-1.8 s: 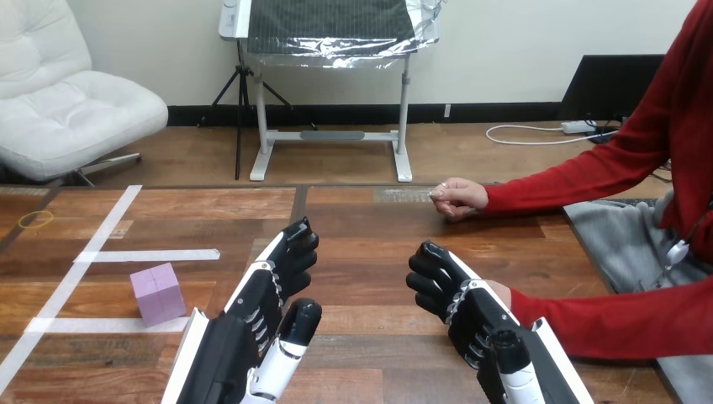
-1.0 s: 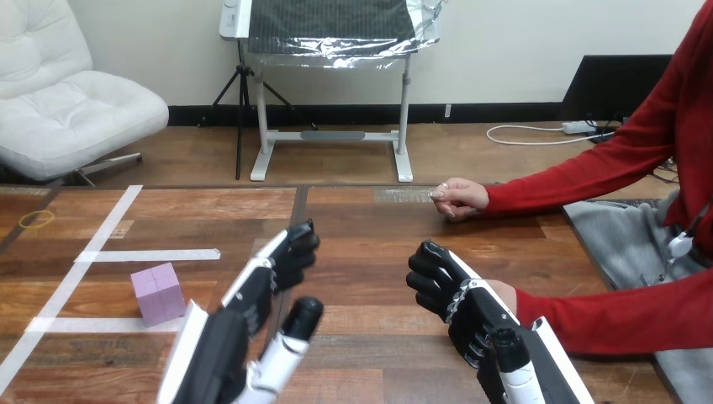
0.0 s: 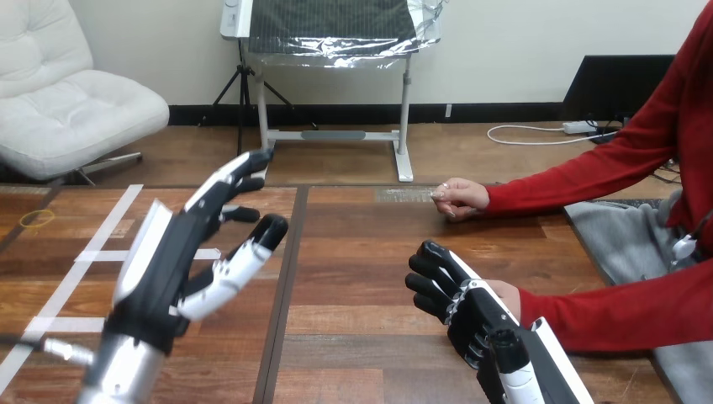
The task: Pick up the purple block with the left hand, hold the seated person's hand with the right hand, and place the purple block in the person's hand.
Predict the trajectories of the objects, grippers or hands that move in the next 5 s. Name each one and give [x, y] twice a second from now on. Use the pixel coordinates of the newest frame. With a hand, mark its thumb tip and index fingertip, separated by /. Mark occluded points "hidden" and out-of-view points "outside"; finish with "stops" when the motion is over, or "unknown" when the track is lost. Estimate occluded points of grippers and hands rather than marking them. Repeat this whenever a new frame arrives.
left robot hand: [280, 220]/[269, 154] [287, 201]/[271, 134] [272, 213]/[252, 154] [257, 226]/[235, 174] [246, 240]/[222, 190] [235, 253]/[210, 207] [226, 267]/[199, 221] [222, 280]/[195, 229] [218, 292]/[188, 237] [208, 297]/[175, 245] [192, 306]/[165, 254]
right robot hand: [501, 333]/[424, 243] [497, 336]/[422, 243] [494, 338]/[419, 245] [491, 341]/[415, 246] [490, 342]/[412, 247] [488, 343]/[410, 248] [487, 343]/[408, 249] [491, 341]/[410, 248] [495, 339]/[413, 247] stops

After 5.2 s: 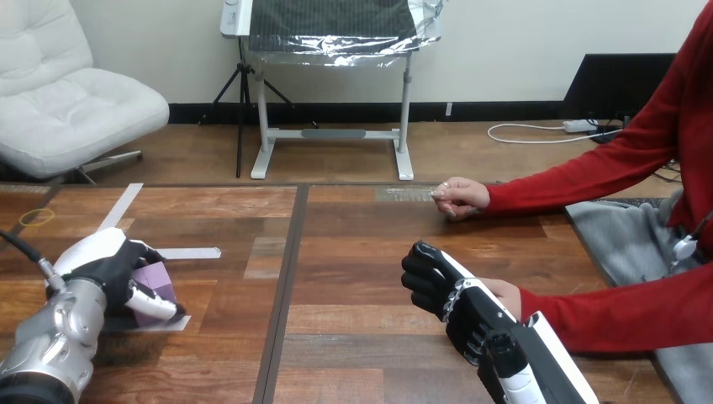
purple block: [150, 294] [154, 292] [157, 291] [162, 286] [169, 278] [176, 270] [183, 278] [186, 275] [190, 264] stops
left robot hand: [184, 312]/[163, 259] [185, 308]/[164, 258] [186, 303]/[165, 258] [190, 297]/[170, 253] [198, 289]/[176, 246] [205, 281]/[183, 239] [211, 290]/[190, 247] [214, 286]/[193, 244] [217, 275]/[196, 232] stops
right robot hand: [500, 337]/[418, 243] [500, 337]/[418, 243] [500, 337]/[418, 243] [509, 316]/[434, 229] [524, 280]/[461, 205] [538, 244]/[488, 181] [566, 205]/[540, 153] [578, 199]/[572, 141] [568, 228]/[583, 151] [558, 281]/[568, 189] [569, 305]/[564, 207]

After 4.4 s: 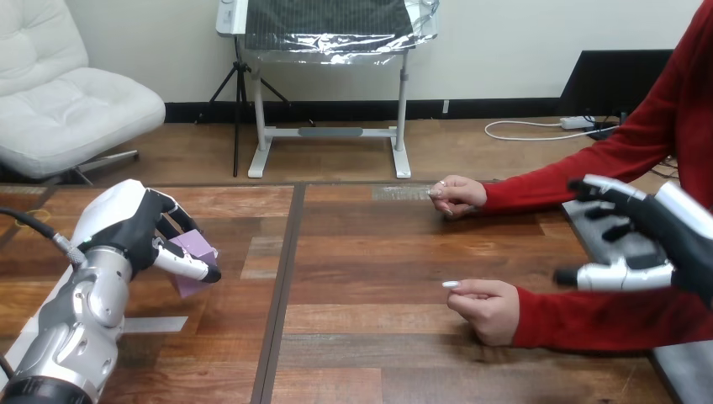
purple block: [191, 263] [191, 263] [191, 263] [191, 262] [193, 259] [194, 256] [196, 252] [197, 249] [198, 256] stops
left robot hand: [218, 275]/[199, 232] [219, 274]/[199, 232] [219, 274]/[199, 232] [221, 272]/[201, 230] [224, 269]/[203, 227] [226, 267]/[205, 224] [227, 263]/[207, 220] [228, 259]/[209, 217] [230, 266]/[211, 223] stops
right robot hand: [556, 276]/[569, 185] [567, 300]/[565, 203] [578, 325]/[560, 222] [584, 339]/[558, 237] [587, 346]/[559, 251] [589, 354]/[559, 266] [582, 347]/[556, 267] [574, 339]/[554, 269] [565, 334]/[556, 273] [563, 331]/[559, 273] [559, 331]/[558, 271]

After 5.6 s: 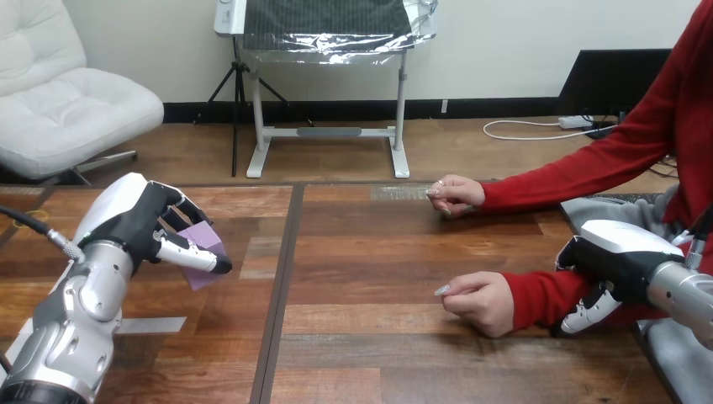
purple block: [199, 256] [202, 257] [207, 256] [236, 250] [265, 245] [295, 236] [324, 221] [345, 217] [357, 220] [361, 226] [364, 228]
left robot hand: [231, 266]/[212, 223] [233, 266]/[214, 223] [238, 264]/[218, 224] [267, 259]/[246, 218] [296, 254]/[274, 212] [325, 245]/[303, 203] [355, 230]/[333, 187] [376, 226]/[354, 182] [387, 229]/[363, 186] [391, 233]/[366, 190] [396, 233]/[372, 191]
right robot hand: [555, 331]/[557, 269] [551, 333]/[555, 264] [543, 321]/[549, 252] [526, 310]/[535, 240] [509, 298]/[520, 228] [492, 288]/[505, 217] [476, 279]/[489, 207] [465, 276]/[479, 205] [460, 276]/[476, 207] stops
human hand on the right: [437, 292]/[447, 302] [430, 299]/[441, 309] [418, 290]/[429, 306] [403, 264]/[405, 294] [388, 238]/[380, 283] [374, 213]/[359, 271] [362, 191]/[342, 259] [358, 182]/[335, 252] [358, 184]/[338, 252] [356, 189]/[346, 258] [358, 193]/[349, 259]

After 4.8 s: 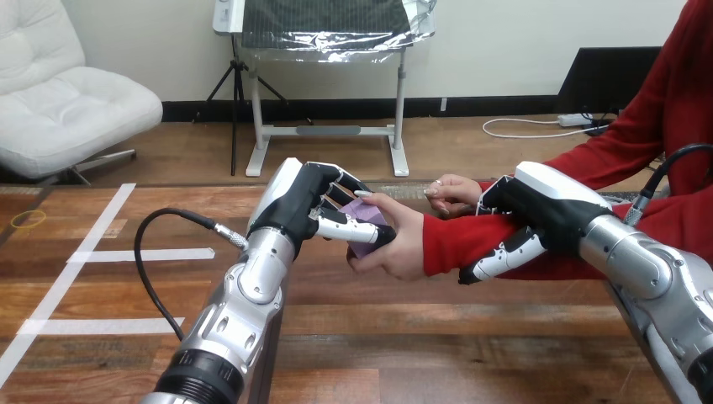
purple block: [363, 229] [364, 228] [365, 225] [365, 219] [365, 217] [369, 222] [372, 233] [393, 264] [428, 279] [448, 279] [448, 281]
left robot hand: [393, 234]/[369, 192] [399, 230]/[378, 189] [405, 224]/[386, 184] [410, 209]/[388, 174] [404, 196]/[383, 167] [383, 185]/[370, 164] [363, 180]/[356, 166] [351, 205]/[347, 194] [346, 223]/[345, 212] [342, 238]/[342, 221] [302, 239]/[309, 216]
right robot hand: [460, 277]/[478, 211] [463, 277]/[480, 210] [464, 277]/[481, 209] [461, 277]/[478, 205] [456, 276]/[473, 205] [449, 273]/[463, 210] [444, 272]/[455, 216] [451, 263]/[459, 214] [464, 227]/[470, 187] [468, 196]/[470, 156] [476, 182]/[462, 131]
human hand on the right: [356, 193]/[349, 259] [360, 194]/[350, 259] [363, 192]/[350, 257] [361, 184]/[348, 249] [362, 181]/[348, 247] [367, 189]/[353, 254] [372, 201]/[359, 265] [391, 233]/[382, 297] [431, 248]/[410, 306] [457, 249]/[423, 298] [456, 250]/[423, 300]

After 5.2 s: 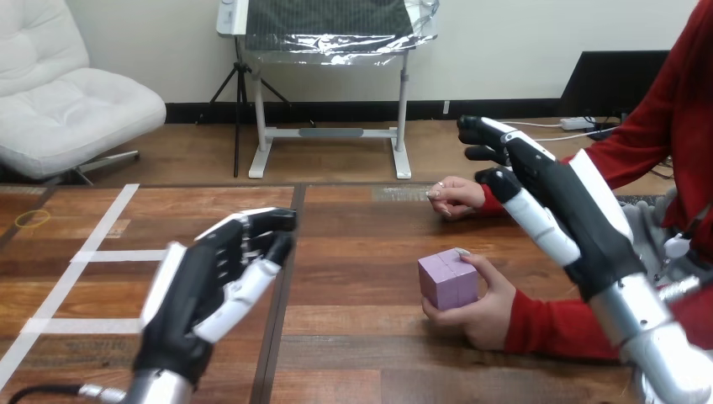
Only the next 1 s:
left robot hand: [286, 239]/[295, 214] [246, 234]/[267, 203] [215, 228]/[241, 164]
right robot hand: [479, 176]/[459, 121] [514, 194]/[460, 123] [521, 234]/[461, 154]

